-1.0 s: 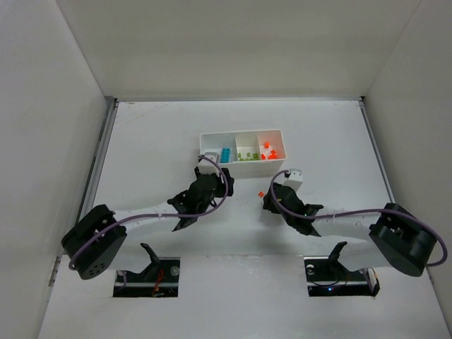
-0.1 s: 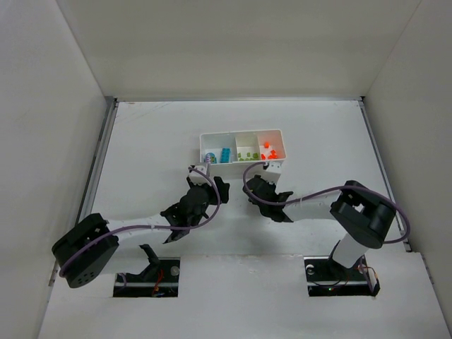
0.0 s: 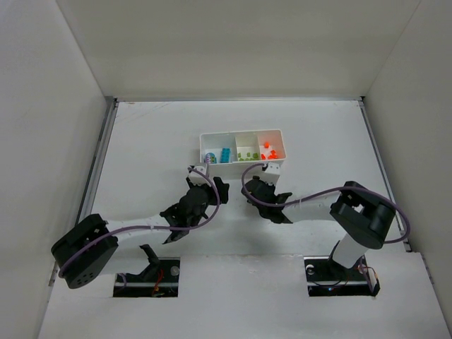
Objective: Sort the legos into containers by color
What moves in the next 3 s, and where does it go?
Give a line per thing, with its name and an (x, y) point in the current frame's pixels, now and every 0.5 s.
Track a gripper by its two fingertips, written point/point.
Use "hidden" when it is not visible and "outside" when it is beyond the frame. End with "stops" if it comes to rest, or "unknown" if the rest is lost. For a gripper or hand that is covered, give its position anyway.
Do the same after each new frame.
robot's left gripper: (212, 182)/(228, 183) (211, 181)/(227, 182) (205, 180)/(224, 180) (179, 177)/(203, 171) (167, 182)/(190, 172) (159, 187)/(181, 175) (166, 187)/(188, 175)
robot's right gripper: (252, 191)/(259, 192) (254, 195)/(257, 195) (262, 171)/(265, 171) (271, 142)/(280, 144) (291, 163)/(307, 168) (295, 180)/(315, 189) (294, 181)/(314, 190)

